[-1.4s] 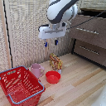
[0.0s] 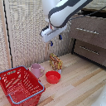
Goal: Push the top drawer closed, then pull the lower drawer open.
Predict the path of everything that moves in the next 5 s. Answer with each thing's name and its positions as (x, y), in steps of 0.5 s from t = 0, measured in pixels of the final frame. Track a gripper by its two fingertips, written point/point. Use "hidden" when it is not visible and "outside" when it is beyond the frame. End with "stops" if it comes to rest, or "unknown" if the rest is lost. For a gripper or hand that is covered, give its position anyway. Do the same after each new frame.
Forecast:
brown fabric drawer with metal handle: (91, 29) (91, 29) (91, 29) (91, 29) (91, 29) (91, 29) (91, 29) (91, 29) (92, 28) (93, 28) (94, 27)
gripper: (60, 39)/(53, 44) (62, 37)/(55, 44) (64, 35)/(59, 43) (65, 33)/(61, 42) (67, 31)/(64, 41) (72, 28)/(68, 38) (76, 28)/(72, 38) (82, 28)/(77, 37) (87, 28)/(82, 37) (89, 27)/(84, 36) (90, 27)/(88, 29)

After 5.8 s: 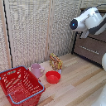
gripper: (95, 25)/(95, 27) (94, 23)/(92, 28) (90, 21)/(86, 30) (85, 26)/(81, 35) (84, 34)/(81, 42) (86, 39)/(83, 47) (88, 45)/(85, 52) (91, 47)/(87, 55) (92, 48)/(88, 54) (91, 49)/(89, 52) (88, 50)/(88, 51)

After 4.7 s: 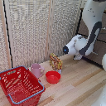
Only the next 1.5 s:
brown fabric drawer with metal handle: (91, 50) (89, 51) (88, 53) (87, 53)
gripper: (91, 49)/(90, 50) (87, 50)/(86, 51) (81, 52)/(81, 53) (78, 52)/(76, 55)

